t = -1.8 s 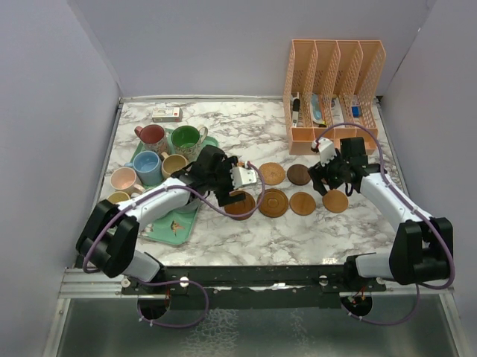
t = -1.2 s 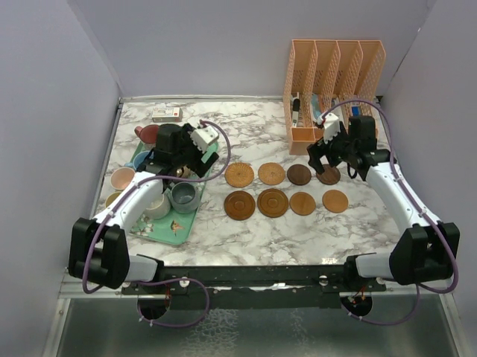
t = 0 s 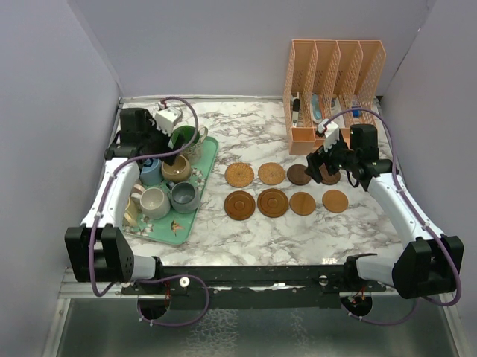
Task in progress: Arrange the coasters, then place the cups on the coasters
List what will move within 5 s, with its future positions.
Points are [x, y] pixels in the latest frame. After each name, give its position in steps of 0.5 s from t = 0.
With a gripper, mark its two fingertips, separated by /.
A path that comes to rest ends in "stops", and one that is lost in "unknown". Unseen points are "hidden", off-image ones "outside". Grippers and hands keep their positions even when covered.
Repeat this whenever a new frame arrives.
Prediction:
gray mug: [184, 197] [184, 197] [184, 197] [184, 197] [184, 197] [184, 197] [184, 199] [193, 186] [209, 177] [234, 167] [261, 159]
robot's left gripper: [157, 138]/[179, 152] [166, 166]/[181, 181] [176, 181]/[186, 193] [177, 181]/[186, 194] [188, 176]/[191, 187] [192, 183]/[192, 191] [191, 185]/[190, 189] [192, 173]/[192, 176] [196, 164]/[197, 167] [228, 156]/[229, 158] [251, 147]/[253, 149]
robot's right gripper: [305, 170]/[323, 153] [305, 171]/[322, 154] [304, 171]/[322, 154] [304, 172]/[322, 154] [304, 172]/[321, 154] [304, 173]/[321, 155] [304, 173]/[321, 156] [307, 170]/[326, 153] [308, 166]/[328, 151] [307, 155]/[327, 140] [303, 152]/[321, 139]

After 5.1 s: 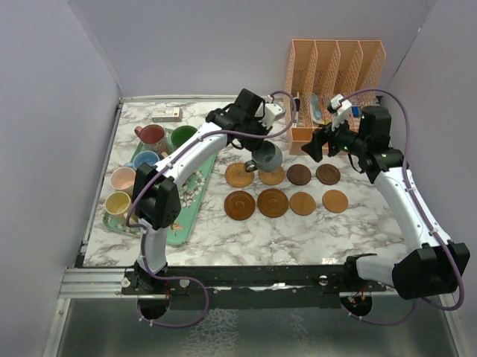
gray mug: [266, 158] [279, 144] hidden hidden hidden hidden [310, 160] [320, 164] [329, 169] stops
robot's left gripper: [257, 145]/[259, 147] [266, 135]/[268, 136] [275, 141]/[277, 142] [278, 144]/[281, 145] [284, 147]/[286, 148] [287, 149]/[290, 151] [292, 149]/[306, 157] [261, 137]/[283, 154] [248, 135]/[270, 152] stops
robot's right gripper: [302, 147]/[320, 133] [297, 143]/[311, 130] [291, 145]/[302, 139] [297, 142]/[305, 140] [303, 149]/[305, 148] [305, 151]/[308, 150] [318, 154]/[320, 153] [340, 159]/[343, 159] stops

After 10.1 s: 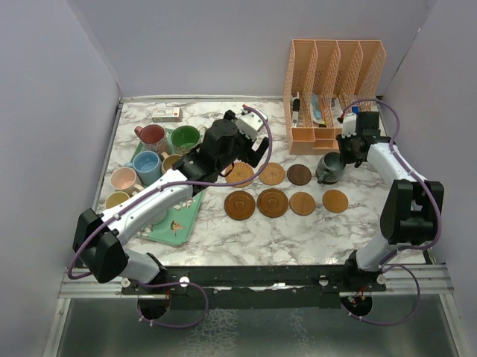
round tan mug: [175, 168] [175, 168] [175, 168] [175, 168] [175, 168] [176, 170] [176, 170] [177, 172] [178, 176] [182, 182] [184, 185]
robot's left gripper: [240, 129]/[264, 147] [240, 129]/[263, 147] [235, 129]/[258, 148] [199, 124]/[221, 142] [161, 146]/[181, 164] [170, 153]/[182, 168] [171, 148]/[179, 162] [172, 155]/[178, 165] [175, 161]/[180, 169] [174, 173]/[180, 181] [171, 171]/[181, 183]
robot's right gripper: [340, 160]/[344, 159] [339, 158]/[347, 156] [331, 149]/[349, 143] [321, 154]/[337, 143] [317, 157]/[331, 145] [317, 161]/[330, 148] [317, 162]/[330, 149] stops

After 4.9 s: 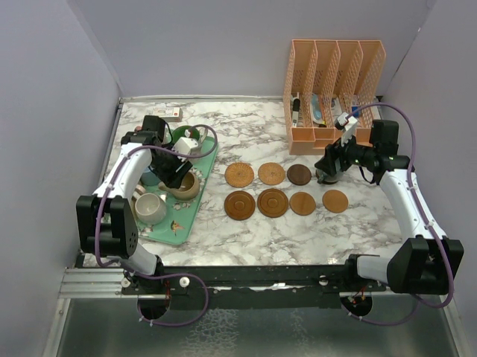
round tan mug: [184, 185] [183, 185] [184, 186] [189, 189] [204, 184] [228, 166] [257, 144] [272, 137] [278, 140] [281, 143] [284, 145]
robot's left gripper: [171, 176]/[180, 186] [176, 164]/[184, 178] [181, 170]/[185, 178] [186, 176]/[187, 179] [198, 175]/[199, 177] [228, 148]/[229, 150] [249, 131]/[251, 133] [258, 130]/[261, 131] [260, 135]/[263, 135] [266, 139]/[268, 139] [271, 138]/[274, 138]
robot's right gripper: [316, 164]/[328, 152] [316, 164]/[328, 152] [316, 164]/[328, 152] [315, 164]/[328, 153] [316, 163]/[328, 152] [314, 145]/[326, 133] [290, 137]/[300, 126] [276, 140]/[288, 132] [283, 136]/[292, 132] [287, 135]/[294, 132] [292, 135]/[297, 133]

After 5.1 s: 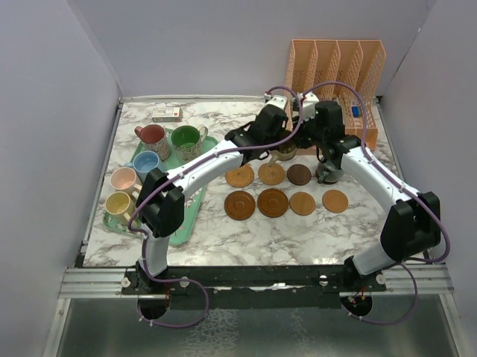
round tan mug: [284, 146] [292, 154] [302, 164] [319, 183] [332, 196] [338, 196] stops
robot's left gripper: [272, 138]/[275, 139] [286, 132]/[290, 134] [271, 133]/[282, 141] [236, 130]/[254, 148] [232, 128]/[250, 148] stops
robot's right gripper: [293, 136]/[298, 134] [304, 147]/[305, 146] [314, 153]/[315, 152] [336, 173]/[338, 172] [345, 186]/[346, 185] [349, 184]/[350, 183] stops

